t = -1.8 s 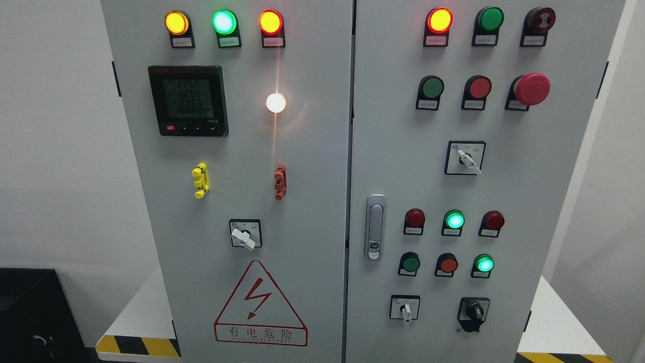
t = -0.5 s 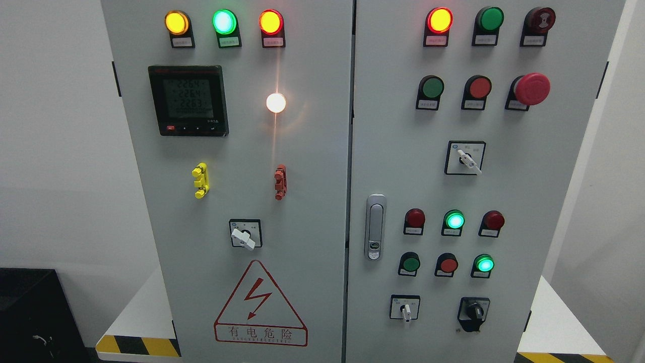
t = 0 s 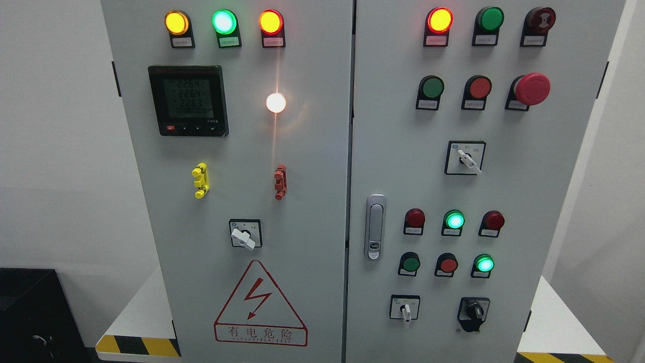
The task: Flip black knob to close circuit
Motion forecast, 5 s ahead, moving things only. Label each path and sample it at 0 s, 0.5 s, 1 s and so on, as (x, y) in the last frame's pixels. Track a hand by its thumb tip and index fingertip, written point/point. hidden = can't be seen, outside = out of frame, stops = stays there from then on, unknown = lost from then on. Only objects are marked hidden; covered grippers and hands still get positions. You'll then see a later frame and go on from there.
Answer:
robot hand: outside outside outside outside outside outside outside outside (450, 348)/(488, 352) (454, 340)/(491, 350) (458, 332)/(495, 349)

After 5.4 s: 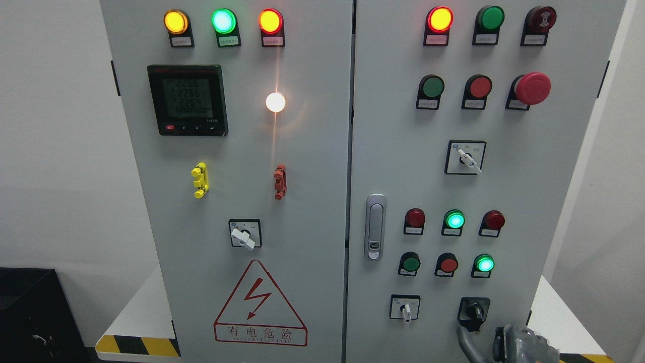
robot hand: (461, 328)/(497, 349) (464, 325)/(499, 349) (465, 323)/(501, 349) (465, 322)/(501, 348) (465, 321)/(501, 348) (472, 324)/(509, 349) (478, 325)/(513, 351) (477, 324)/(512, 350) (474, 323)/(511, 349) (471, 321)/(508, 348) (469, 324)/(505, 350)

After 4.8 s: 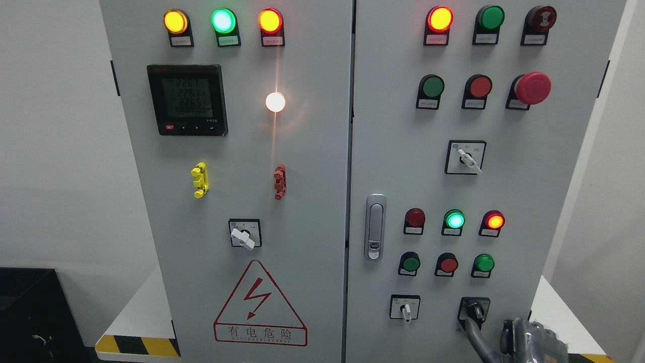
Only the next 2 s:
robot hand: (468, 321)/(504, 348) (472, 329)/(507, 353) (461, 336)/(494, 357) (470, 339)/(494, 346) (479, 342)/(495, 335)

